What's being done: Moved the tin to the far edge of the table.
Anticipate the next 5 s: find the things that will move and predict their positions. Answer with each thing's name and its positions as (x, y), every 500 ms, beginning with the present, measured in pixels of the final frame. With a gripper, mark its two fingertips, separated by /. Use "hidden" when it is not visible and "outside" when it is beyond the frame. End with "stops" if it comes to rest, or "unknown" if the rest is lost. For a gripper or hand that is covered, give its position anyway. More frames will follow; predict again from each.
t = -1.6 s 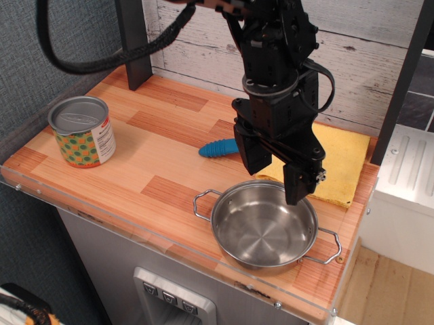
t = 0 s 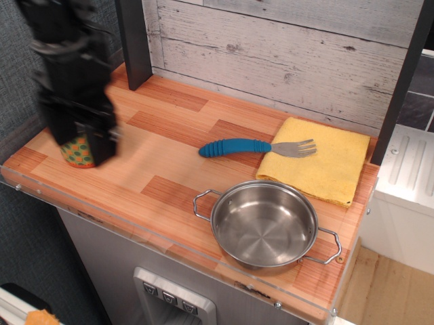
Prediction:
tin can with green and orange label: (83, 132) (83, 132) (90, 130) (107, 126) (125, 116) (147, 103) (163, 97) stops
black robot gripper: (68, 141)/(102, 161) (44, 145)/(73, 165) (39, 143)/(63, 164) (62, 130)/(83, 153) (85, 118)/(107, 139) (112, 108)/(134, 128) (124, 103)/(146, 123) (110, 105)/(134, 125) (75, 106)/(107, 123) (58, 114)/(92, 128) (68, 127)/(104, 142)

